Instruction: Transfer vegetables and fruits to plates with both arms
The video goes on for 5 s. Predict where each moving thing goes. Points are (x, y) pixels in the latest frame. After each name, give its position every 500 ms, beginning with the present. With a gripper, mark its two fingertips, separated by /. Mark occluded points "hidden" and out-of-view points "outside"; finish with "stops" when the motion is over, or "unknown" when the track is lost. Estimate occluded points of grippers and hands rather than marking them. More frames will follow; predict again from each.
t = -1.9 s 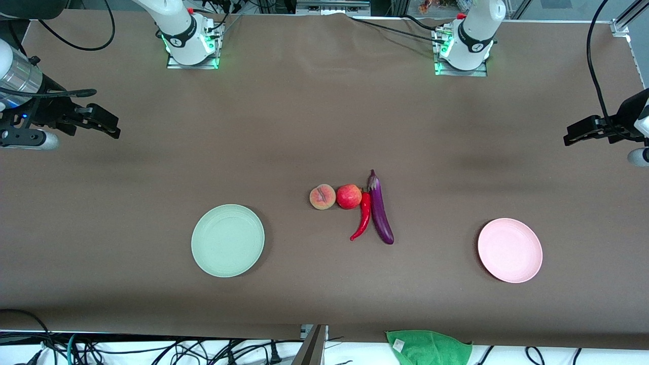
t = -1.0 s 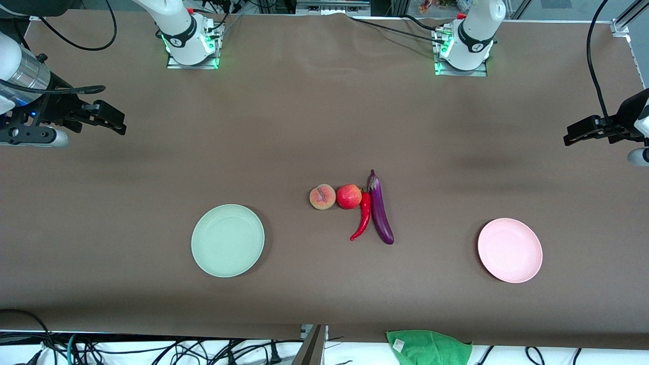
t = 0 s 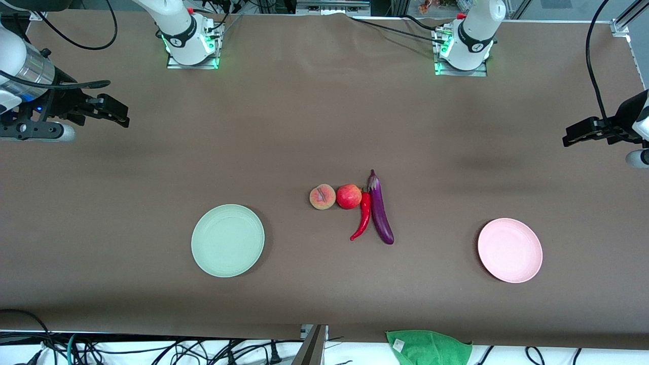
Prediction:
robot's left gripper: (565, 142)/(606, 140) (564, 143)/(605, 140) (562, 143)/(602, 141) (562, 144)/(603, 142) (558, 147)/(599, 145) (553, 153)/(592, 151) (533, 177)/(569, 175) (482, 216)/(511, 211) (414, 229)/(439, 221) (381, 224)/(407, 217) (378, 223)/(404, 216)
robot's right gripper: (86, 122)/(126, 124) (87, 122)/(128, 123) (87, 122)/(127, 124) (88, 119)/(128, 121) (89, 118)/(129, 119) (86, 126)/(126, 127) (85, 128)/(125, 130) (85, 128)/(125, 130) (87, 129)/(128, 130) (113, 139)/(152, 138) (154, 160)/(188, 159)

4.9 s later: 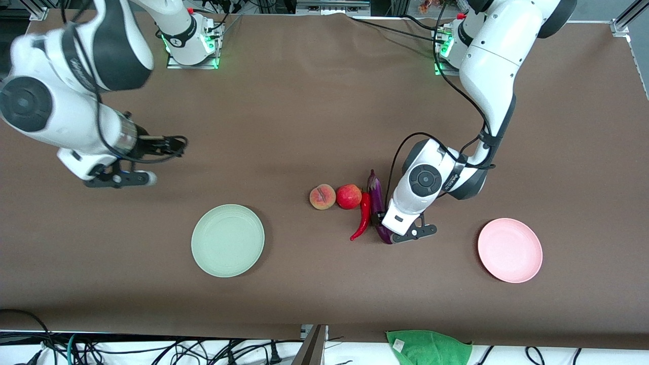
peach: (322, 197) (322, 197) (322, 197) (323, 197) (323, 197) (323, 198) (301, 199) (260, 201) (219, 203) (209, 216) (205, 227)
purple eggplant: (380, 209) (378, 206) (393, 213) (417, 222) (454, 235) (492, 247) (506, 251) (501, 248) (496, 246) stops
robot's left gripper: (379, 223)/(405, 217) (375, 220)/(395, 214) (380, 221)/(390, 218) (419, 244)/(430, 242) (473, 261)/(485, 262) (509, 267)/(521, 268) (495, 260)/(506, 261) (489, 259)/(510, 259) (487, 259)/(513, 260) (468, 255)/(493, 253) (425, 247)/(451, 243)
robot's right gripper: (145, 156)/(180, 155) (219, 182)/(246, 192) (286, 183)/(304, 202) (306, 191)/(321, 210) (312, 191)/(325, 211) (315, 191)/(326, 212) (318, 195)/(327, 213) (274, 194)/(290, 210) (207, 202)/(228, 211) (191, 221)/(213, 225) (192, 228)/(214, 230)

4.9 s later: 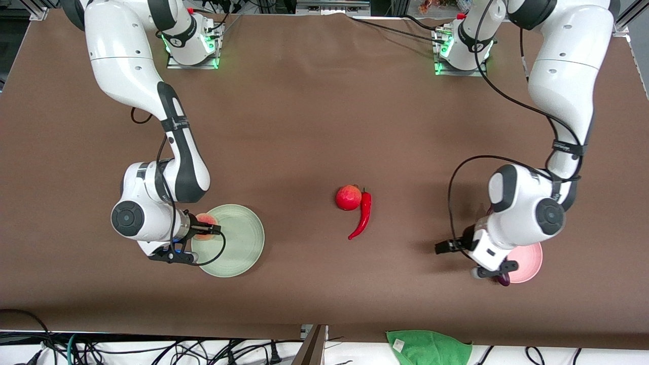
peach: (204, 226) (208, 229) (213, 232) (222, 221) (225, 215) (226, 215) (227, 215) (227, 215) (227, 215) hidden hidden
red pomegranate: (349, 197) (349, 197) (349, 197) (349, 197) (349, 197) (350, 197) (349, 199) (347, 200) (345, 198) (316, 206) (285, 216)
red chili pepper: (363, 215) (363, 215) (363, 215) (366, 216) (390, 229) (437, 244) (491, 255) (515, 256) (523, 255) (524, 257) (524, 260)
robot's left gripper: (438, 251)/(463, 247) (385, 232)/(412, 228) (358, 220)/(384, 218) (360, 219)/(377, 218) (377, 227)/(384, 227) (444, 250)/(451, 251) (490, 259)/(497, 261) (515, 261)/(523, 263) (523, 259)/(530, 262) (517, 261)/(535, 266) (510, 247)/(540, 251)
robot's right gripper: (193, 228)/(215, 230) (184, 229)/(211, 231) (196, 224)/(222, 229) (264, 204)/(288, 217) (276, 202)/(297, 217) (292, 200)/(310, 218) (331, 192)/(347, 210) (341, 188)/(357, 206) (340, 185)/(358, 201) (336, 190)/(353, 203) (295, 206)/(315, 218)

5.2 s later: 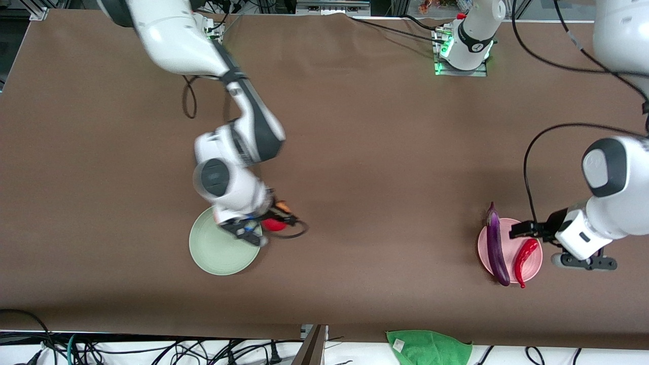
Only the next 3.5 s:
red pomegranate: (275, 219) (246, 228) (228, 240) (236, 243) stops
robot's left gripper: (511, 235)/(542, 238) (548, 183)/(588, 184) (562, 147)/(607, 148) (553, 138)/(595, 137) (546, 141)/(587, 141) stops
robot's right gripper: (267, 210)/(289, 221) (227, 214)/(251, 220) (215, 235)/(240, 235) (215, 233)/(243, 232) (175, 208)/(205, 209) (99, 145)/(136, 144) (78, 133)/(116, 131) (89, 129)/(127, 127)

